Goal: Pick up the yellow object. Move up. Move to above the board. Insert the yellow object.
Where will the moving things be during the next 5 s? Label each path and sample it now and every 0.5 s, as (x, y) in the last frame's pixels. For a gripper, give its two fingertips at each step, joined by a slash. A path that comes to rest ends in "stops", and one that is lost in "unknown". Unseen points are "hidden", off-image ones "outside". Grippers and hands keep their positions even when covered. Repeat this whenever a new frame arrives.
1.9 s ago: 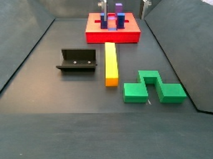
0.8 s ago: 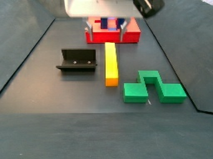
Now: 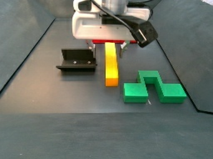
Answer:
yellow bar block: (111, 63) (111, 63) (111, 63) (113, 64) (114, 64) (114, 62) (114, 51) (118, 15) hidden hidden hidden
gripper: (94, 55)/(118, 56) (99, 60)/(122, 61) (100, 63)/(123, 63) (107, 64)/(117, 64) (107, 64)/(118, 64) (108, 62)/(119, 63) (108, 52)/(119, 52) (109, 19)/(122, 19) outside outside outside

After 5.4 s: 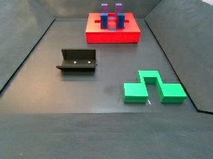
yellow bar block: hidden hidden hidden hidden (113, 3) (114, 3) (113, 3) (113, 4) (112, 6) (112, 10) (112, 17)
gripper: outside outside outside outside (108, 5)/(117, 5) (109, 7)/(117, 7) (108, 6)/(116, 6) (108, 9)/(116, 9) (107, 9)/(115, 9) (107, 12)/(115, 12) (108, 18)/(115, 18)

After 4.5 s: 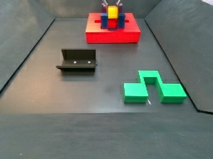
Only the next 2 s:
yellow bar block: (112, 10) (112, 17) (112, 19) stops
gripper: (107, 12)/(115, 12) (108, 18)/(115, 18) (107, 20)/(115, 20) (107, 19)/(115, 18) (107, 21)/(115, 20)

